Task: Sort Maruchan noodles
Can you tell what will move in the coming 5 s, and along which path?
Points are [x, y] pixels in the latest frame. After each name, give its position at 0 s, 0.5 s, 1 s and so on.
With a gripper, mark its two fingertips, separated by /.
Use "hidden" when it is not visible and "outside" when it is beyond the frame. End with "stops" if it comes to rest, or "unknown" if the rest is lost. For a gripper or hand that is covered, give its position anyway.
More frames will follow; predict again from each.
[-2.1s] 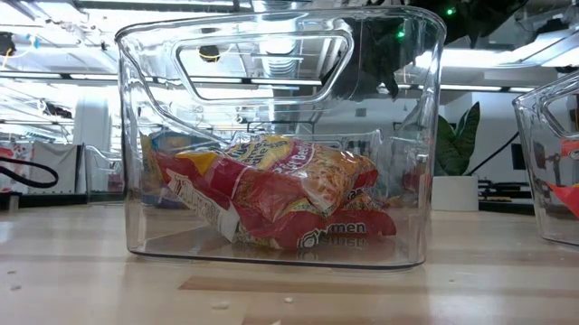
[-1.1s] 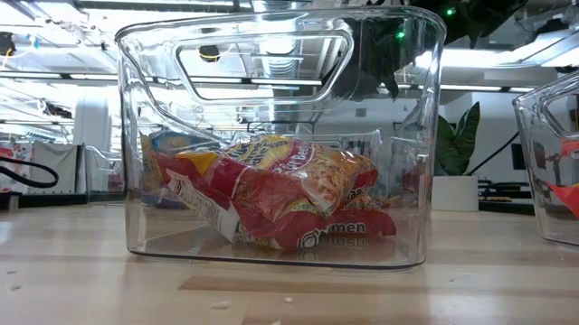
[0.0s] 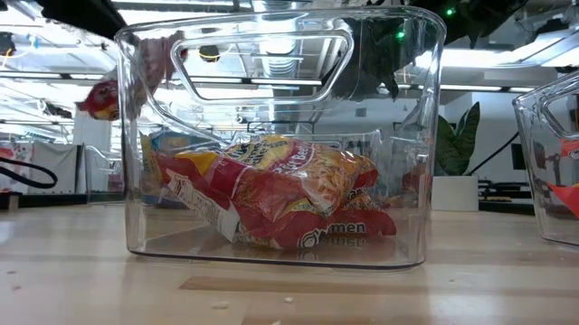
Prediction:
red Maruchan ramen packet: [134, 77] [146, 198] [149, 200] [149, 200] [149, 200] [154, 197] [155, 194] [187, 114] [226, 66] [290, 85] [321, 110]
robot's left gripper: [137, 40]/[137, 40] [173, 10]/[173, 10] [166, 105]/[158, 106] [186, 144]/[164, 141] [187, 160]/[166, 158] [195, 202]/[175, 207] [186, 191]/[186, 191] [202, 100]/[202, 100] [234, 36]/[234, 36] [312, 45]/[311, 45] [282, 45]/[267, 36]

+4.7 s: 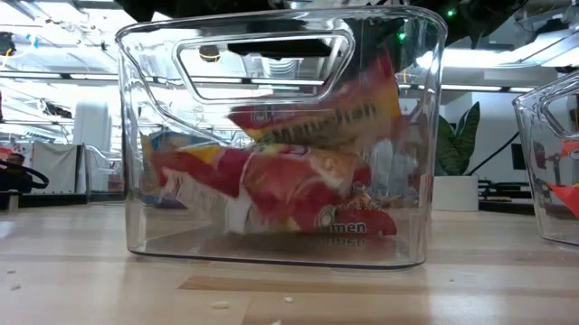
orange Maruchan ramen packet: hidden hidden hidden hidden hidden hidden hidden [3, 191] [33, 195] [70, 200] [85, 202]
robot's left gripper: [323, 55]/[319, 53] [235, 27]/[210, 4] outside outside outside outside outside outside [67, 173]/[67, 173] [124, 143]/[124, 143] [83, 150]/[69, 146]

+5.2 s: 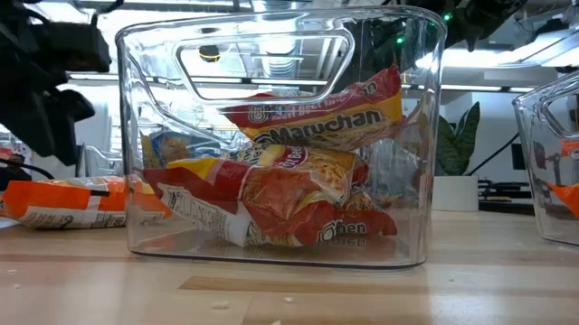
orange Maruchan ramen packet: [85, 202] [85, 202] [81, 194] [152, 115] [222, 36] [231, 46] [240, 57] [401, 70] [562, 83] hidden hidden
robot's left gripper: [73, 159]/[52, 151] [64, 193]/[39, 195] [63, 190]/[62, 191] [146, 69]/[146, 69] [202, 32]/[202, 32] [207, 28]/[207, 28] [194, 19]/[197, 14] [181, 14]/outside [181, 29]/[174, 13] [183, 22]/[175, 7] [183, 20]/[177, 7]
robot's right gripper: [326, 91]/[335, 98] [326, 91]/[335, 98] [325, 91]/[335, 98] [307, 66]/[314, 79] [260, 38]/[263, 58] [243, 20]/[246, 41] [262, 54]/[262, 56] [369, 40]/[369, 42] outside outside outside

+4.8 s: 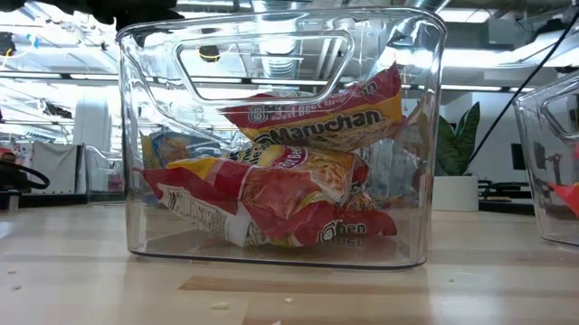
robot's left gripper: [183, 20]/[176, 6] [183, 21]/[177, 7] [183, 22]/[176, 9] [183, 22]/[176, 9] [183, 22]/[176, 9] [183, 23]/[176, 11] [181, 39]/[176, 31] [161, 72]/[161, 71] [151, 83]/[151, 83] [150, 89]/[150, 89] [149, 100]/[149, 100]
robot's right gripper: outside outside outside outside outside [500, 96]/[512, 98] [459, 105]/[468, 105] [461, 85]/[462, 85] [447, 87]/[447, 87] [415, 93]/[415, 93] [438, 99]/[437, 99]

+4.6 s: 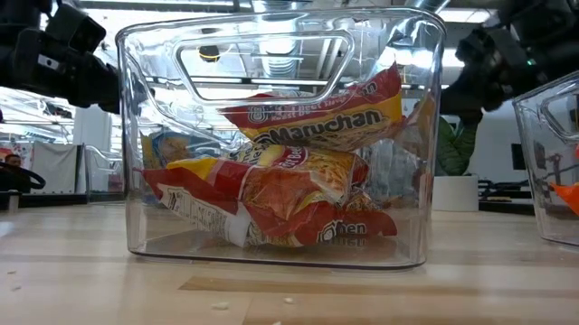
robot's left gripper: [150, 93]/[150, 93] [149, 100]/[149, 100] [145, 117]/[145, 117] [145, 117]/[145, 117] [144, 76]/[144, 76] [149, 82]/[149, 82] stops
robot's right gripper: [420, 105]/[420, 105] [443, 103]/[443, 103] [467, 82]/[465, 84] stops

